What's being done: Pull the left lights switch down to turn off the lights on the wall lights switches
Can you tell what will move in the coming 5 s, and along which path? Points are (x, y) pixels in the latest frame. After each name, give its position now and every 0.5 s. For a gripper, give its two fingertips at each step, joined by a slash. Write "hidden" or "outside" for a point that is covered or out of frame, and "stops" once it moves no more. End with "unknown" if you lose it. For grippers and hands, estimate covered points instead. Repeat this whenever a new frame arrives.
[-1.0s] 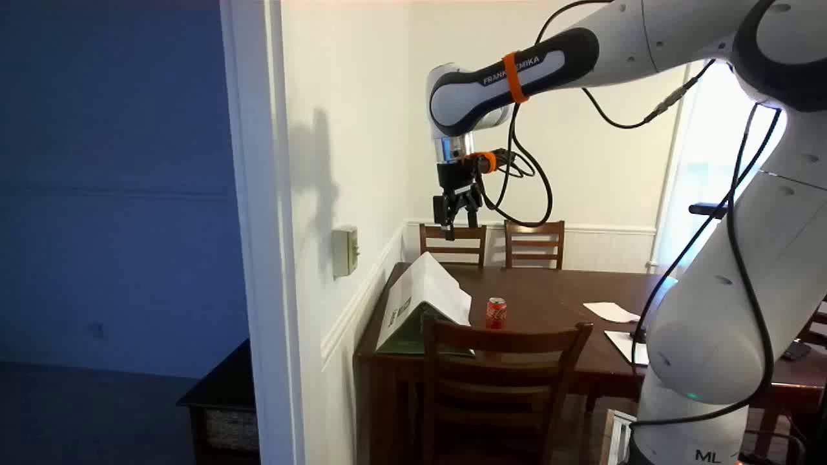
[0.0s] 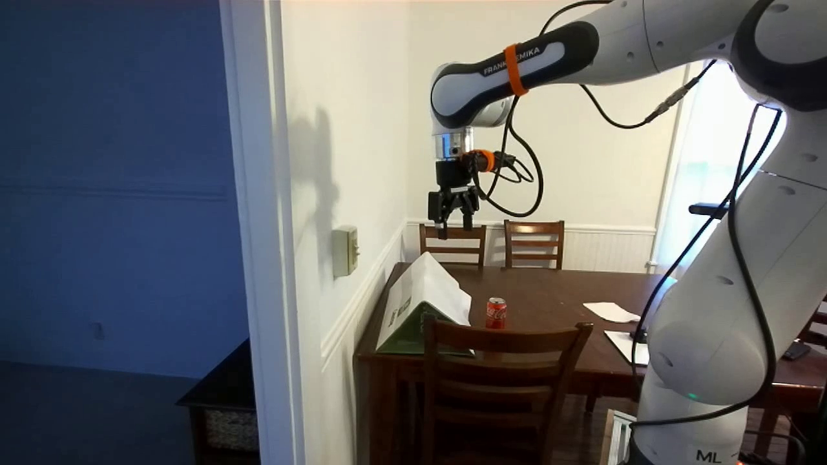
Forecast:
gripper: (467, 230)/(444, 238) (462, 232)/(435, 225) (437, 243)/(409, 224) (428, 245)/(402, 224) (423, 253)/(397, 230) (409, 266)/(385, 240) (398, 267)/(377, 239) (389, 270)/(370, 241) (384, 270)/(365, 242) (380, 273)/(361, 245) (374, 274)/(356, 245)

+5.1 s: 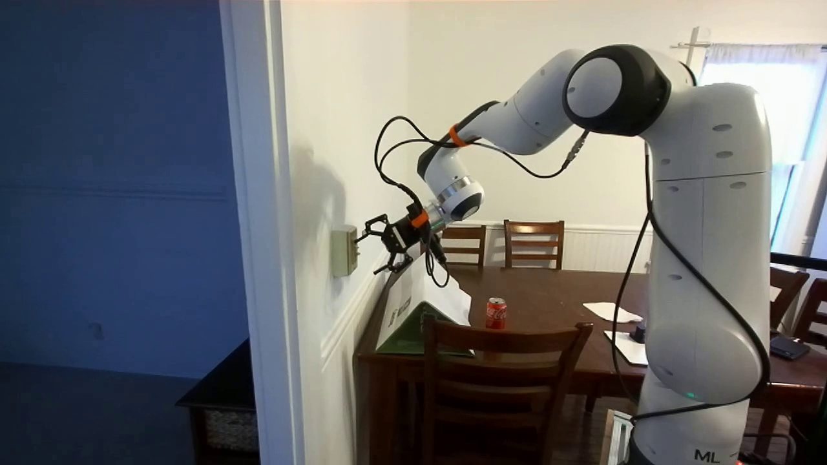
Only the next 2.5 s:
gripper: (374, 274)/(356, 245) (374, 276)/(356, 248) (376, 282)/(357, 255) (377, 284)/(358, 257) (383, 274)/(362, 247) (422, 256)/(393, 239)

